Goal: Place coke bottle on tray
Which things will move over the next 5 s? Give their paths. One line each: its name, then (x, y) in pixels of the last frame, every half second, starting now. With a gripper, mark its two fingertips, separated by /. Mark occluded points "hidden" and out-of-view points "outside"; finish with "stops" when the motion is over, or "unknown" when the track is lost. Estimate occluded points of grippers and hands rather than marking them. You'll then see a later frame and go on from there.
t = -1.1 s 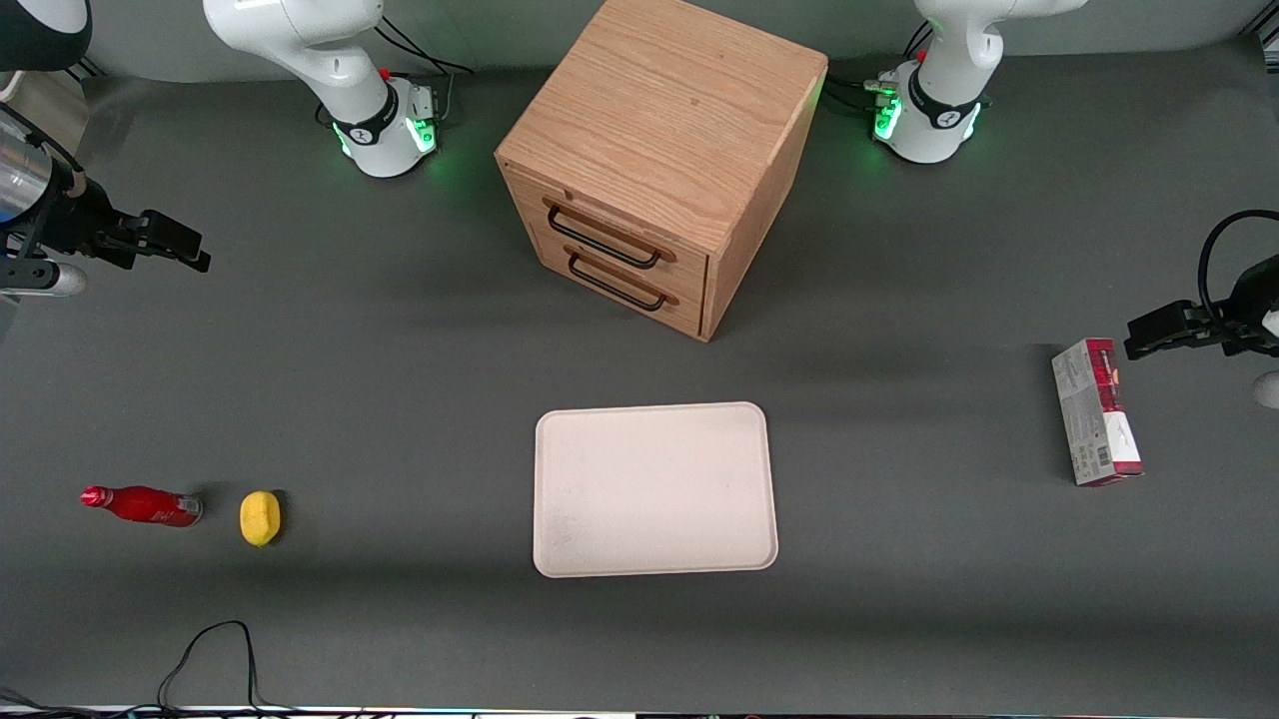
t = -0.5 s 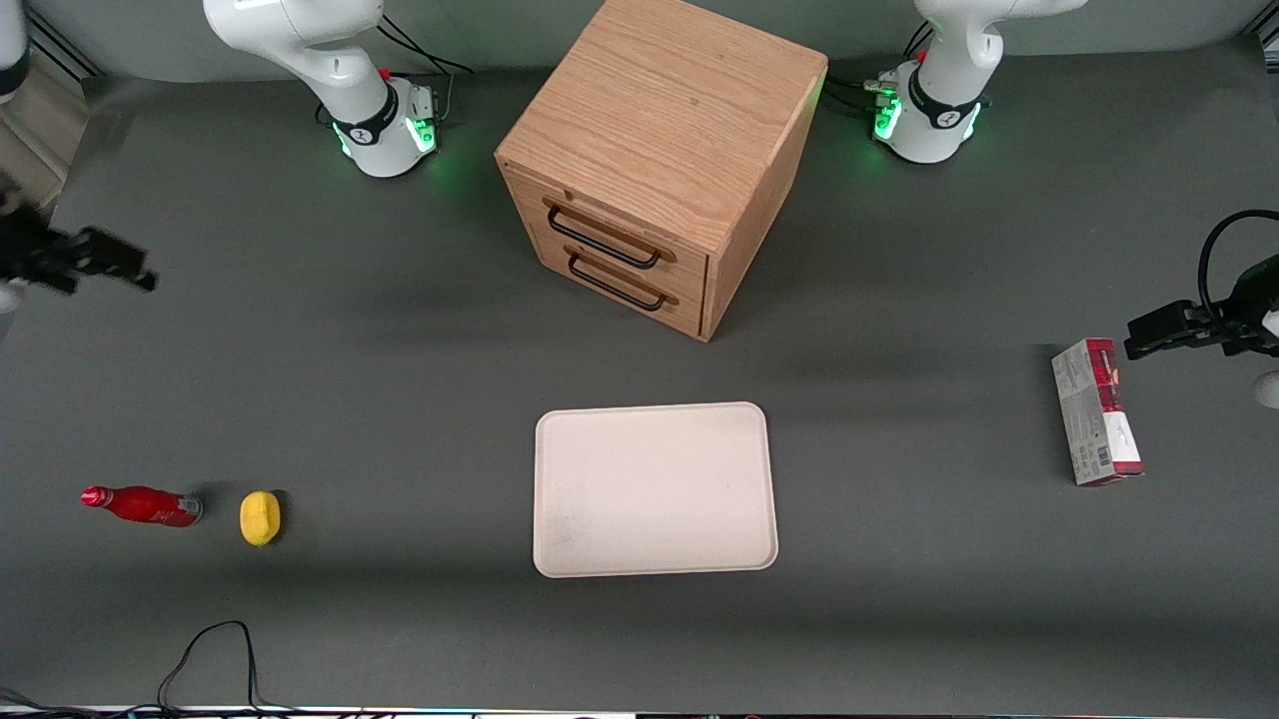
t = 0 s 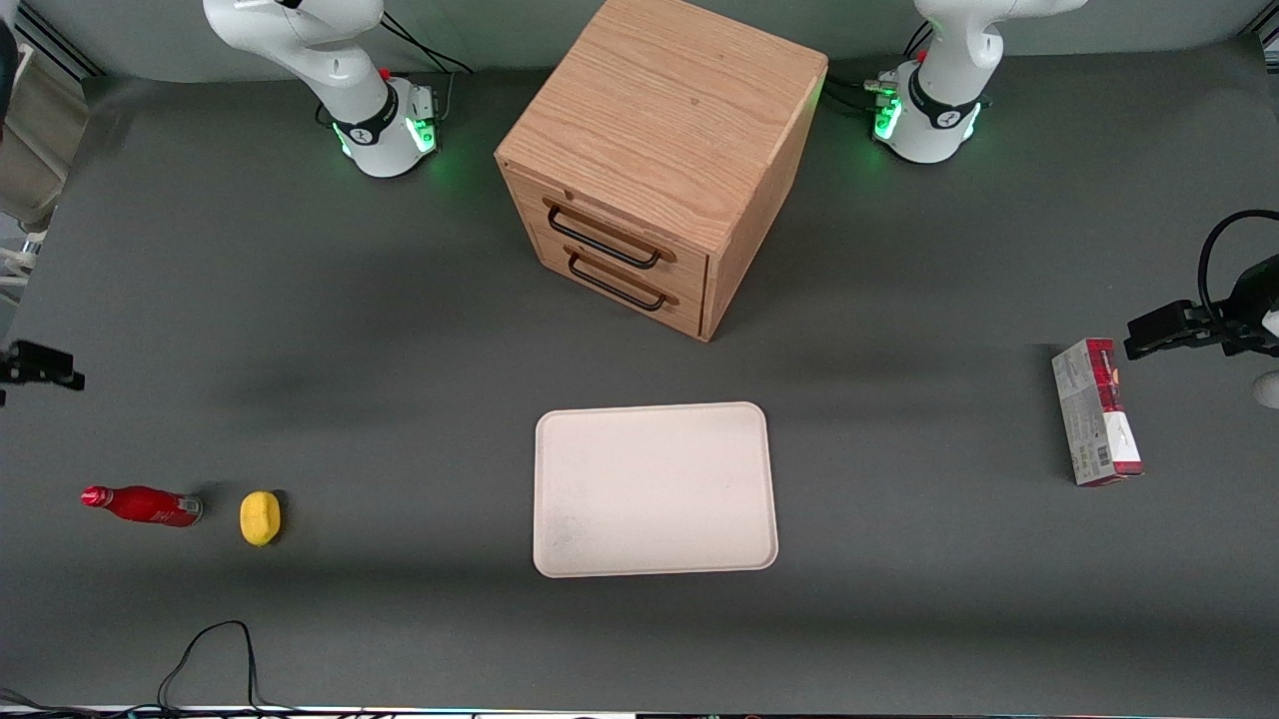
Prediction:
red coke bottle: (144, 505) (144, 505) (144, 505) (144, 505) (142, 492) (166, 447) (313, 454) (456, 463) (505, 498) (555, 533) (562, 535)
gripper: (9, 402)/(82, 388) (41, 474)/(108, 457) (75, 501)/(136, 482) (99, 507)/(131, 496) (104, 503)/(124, 496) (84, 436)/(107, 434) (265, 397)/(291, 397) (429, 455)/(453, 455) (515, 515)/(537, 513) (529, 528)/(554, 525) (484, 521)/(551, 516)

